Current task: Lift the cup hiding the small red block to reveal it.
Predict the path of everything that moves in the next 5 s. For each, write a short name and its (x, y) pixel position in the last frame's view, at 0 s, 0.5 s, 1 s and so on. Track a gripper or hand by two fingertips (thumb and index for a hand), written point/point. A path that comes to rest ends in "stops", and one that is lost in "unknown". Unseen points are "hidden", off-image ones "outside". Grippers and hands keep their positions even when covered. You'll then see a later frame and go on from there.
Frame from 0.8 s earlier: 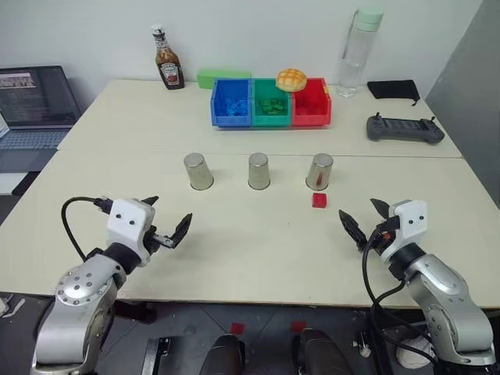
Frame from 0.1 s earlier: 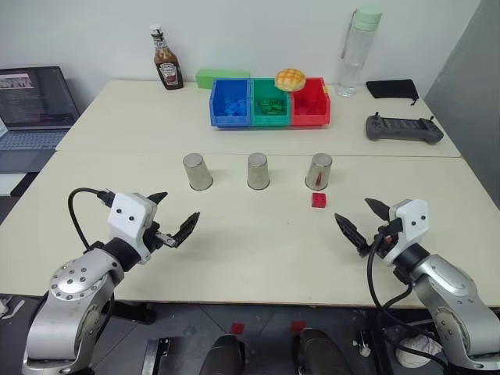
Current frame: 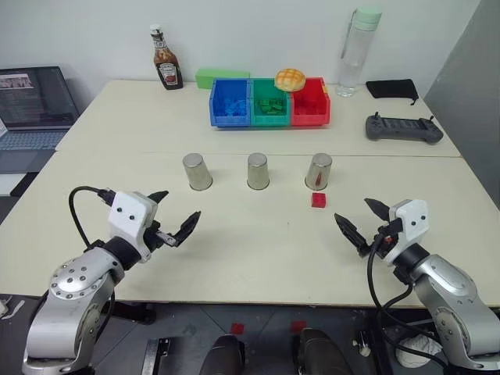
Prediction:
metal cup: (319, 172) (319, 172) (319, 172) (320, 185) (320, 193) (298, 182) (263, 168) (259, 173) stops
metal cup: (259, 171) (259, 171) (259, 171) (259, 171) (259, 171) (277, 177) (309, 183) (316, 178) (316, 178) hidden (316, 178)
left gripper: (169, 191)/(201, 211) (185, 202)/(212, 227) (185, 202)/(211, 228) (183, 202)/(209, 228) (182, 203)/(208, 228) (181, 203)/(208, 229) (181, 203)/(207, 229) (180, 202)/(206, 227) (176, 202)/(203, 227) stops
right gripper: (334, 213)/(364, 198) (337, 218)/(366, 202) (337, 227)/(367, 210) (335, 226)/(364, 208) (332, 226)/(360, 208) (330, 227)/(359, 209) (329, 226)/(358, 207) (324, 221)/(352, 202) (300, 205)/(325, 186) (256, 179)/(279, 164) (246, 169)/(265, 160)
hand on the left: outside outside outside outside (331, 199)/(311, 200) (307, 190)/(291, 187) (318, 144)/(300, 139) (385, 102)/(366, 96) outside outside outside
hand on the right: outside outside outside outside outside (272, 170)/(256, 178) (347, 155)/(337, 168) (425, 123)/(416, 137) outside outside outside

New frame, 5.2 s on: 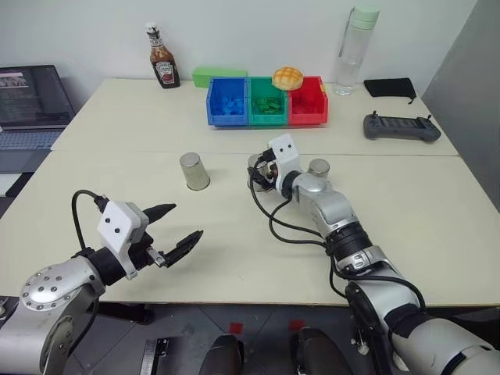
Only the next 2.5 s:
metal cup: (259, 173) (253, 165) (284, 157) (287, 187) (291, 191) (291, 191)
right gripper: (248, 169)/(265, 162) (244, 161)/(262, 154) (273, 154)/(294, 148) (276, 181)/(296, 174) (278, 189)/(302, 179) (286, 199)/(312, 180)

